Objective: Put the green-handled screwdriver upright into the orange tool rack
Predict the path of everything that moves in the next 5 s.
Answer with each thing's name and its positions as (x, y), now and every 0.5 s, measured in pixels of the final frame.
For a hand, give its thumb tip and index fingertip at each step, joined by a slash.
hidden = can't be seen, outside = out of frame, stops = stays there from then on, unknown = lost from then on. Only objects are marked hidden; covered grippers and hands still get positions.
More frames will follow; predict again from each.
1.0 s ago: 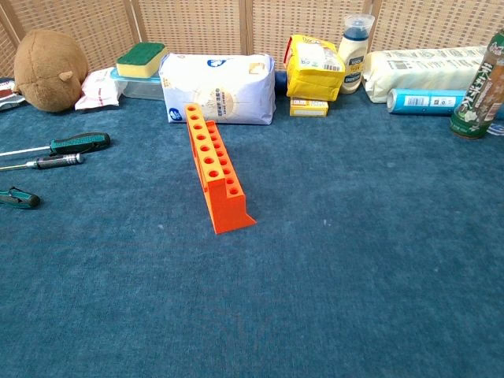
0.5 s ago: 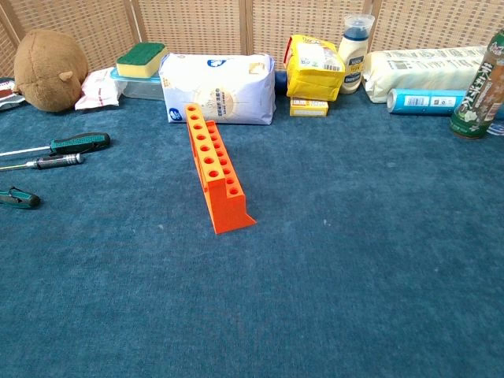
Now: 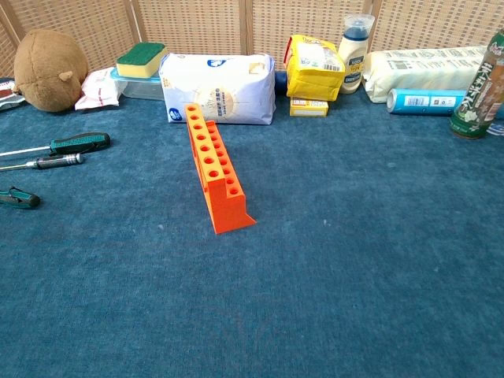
green-handled screwdriver: (13, 198) (13, 198) (13, 198) (13, 198) (14, 198) (14, 198) (11, 183) (5, 132) (12, 102) (44, 79) (96, 67)
five-fingered robot hand: outside (0, 191)/(2, 166) (0, 204)/(23, 182) (9, 206)/(34, 184) (18, 207)/(39, 191) (22, 207)/(40, 195) (16, 188)/(32, 178) (0, 128)/(5, 119) outside (34, 62)/(58, 37) (76, 57)/(100, 32)

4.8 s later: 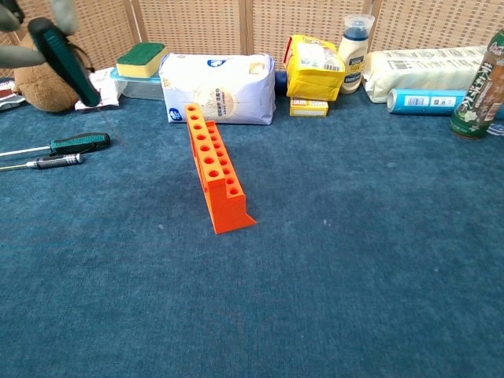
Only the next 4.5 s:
green-handled screwdriver: (68, 67) (139, 66) (170, 82) (187, 91) (186, 94) (189, 103) (193, 118) (197, 131) (210, 144) (218, 150)
five-fingered robot hand: (46, 57)/(70, 33) (122, 56)/(145, 31) (156, 73)/(180, 50) (174, 82)/(198, 61) (174, 84)/(196, 63) (178, 93)/(200, 74) (183, 108)/(203, 90) (187, 121)/(207, 104) (188, 117)/(220, 81) (131, 101)/(162, 26)

